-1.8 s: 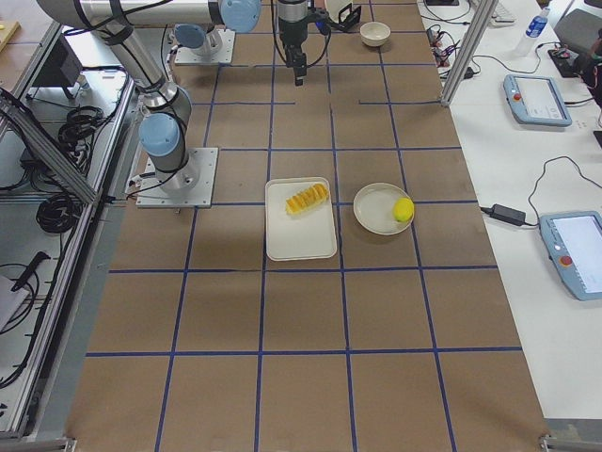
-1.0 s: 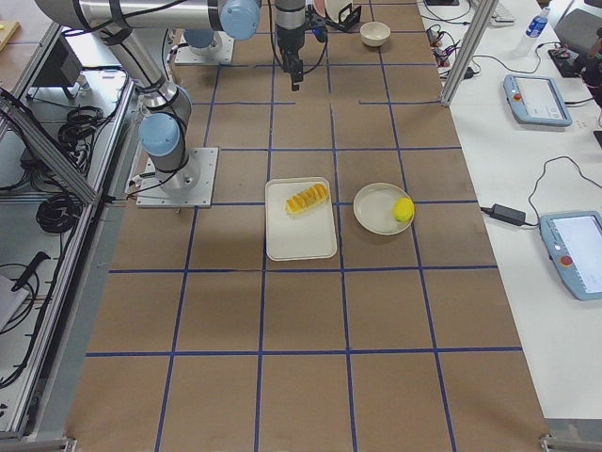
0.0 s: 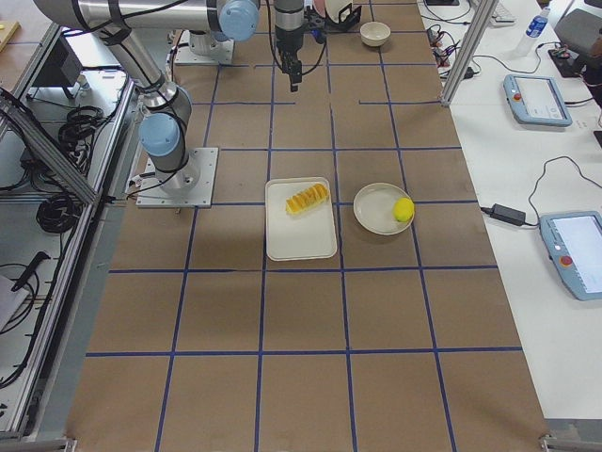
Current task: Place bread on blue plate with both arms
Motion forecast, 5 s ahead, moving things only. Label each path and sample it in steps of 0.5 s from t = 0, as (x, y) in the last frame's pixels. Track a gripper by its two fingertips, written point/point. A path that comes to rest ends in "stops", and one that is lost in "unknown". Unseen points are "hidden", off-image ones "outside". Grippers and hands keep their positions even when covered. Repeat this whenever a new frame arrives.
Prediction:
yellow ridged bread: (307, 198) (307, 198) (307, 198) (307, 198) (307, 198) (307, 198) (307, 198) (305, 195) (304, 192) (303, 189) (302, 167)
robot's right gripper: (286, 74)/(294, 91) (286, 75)/(293, 92) (285, 90)/(298, 106) (283, 126)/(301, 142) (283, 162)/(301, 177) (284, 187)/(300, 204) (284, 190)/(299, 208) (291, 190)/(307, 207) (295, 197)/(307, 211) (295, 193)/(297, 196) (292, 174)/(293, 176)

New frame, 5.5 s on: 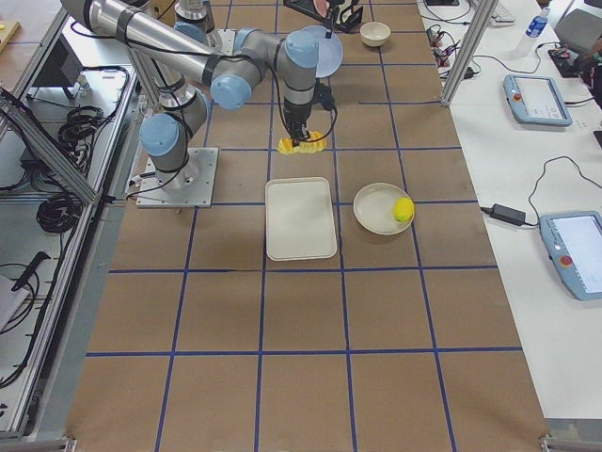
yellow ridged bread: (302, 143) (302, 120) (302, 112) (309, 98) (317, 83) (323, 79) (323, 91) stops
blue plate: (319, 52) (322, 79) (326, 90) stops
robot's left gripper: (329, 36)/(328, 37) (330, 62)/(330, 63) (336, 70)/(336, 71) (342, 54)/(339, 60) (330, 12)/(328, 22) outside outside outside outside stops
robot's right gripper: (294, 145)/(295, 147) (295, 119)/(296, 121) (295, 110)/(295, 112) (299, 101)/(300, 103) (310, 81)/(311, 83) (318, 73)/(319, 75) (324, 76)/(327, 84) (329, 77)/(335, 90) (317, 94)/(326, 109) (291, 108)/(298, 125) (276, 104)/(283, 122)

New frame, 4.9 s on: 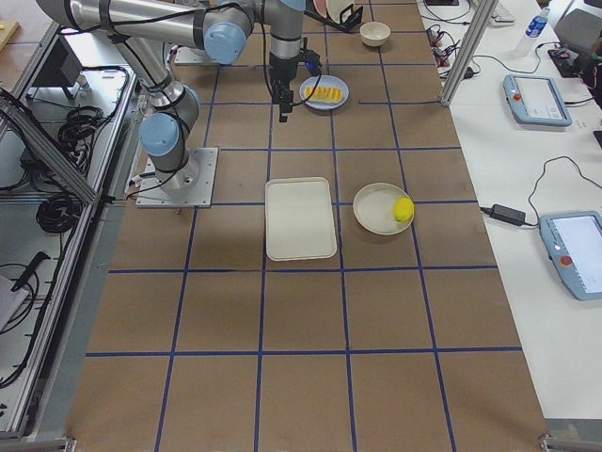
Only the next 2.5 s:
robot's right gripper: (276, 105)/(283, 122) (275, 102)/(282, 120) (279, 93)/(285, 113) (290, 82)/(295, 103) (300, 65)/(303, 84) (301, 62)/(305, 81)

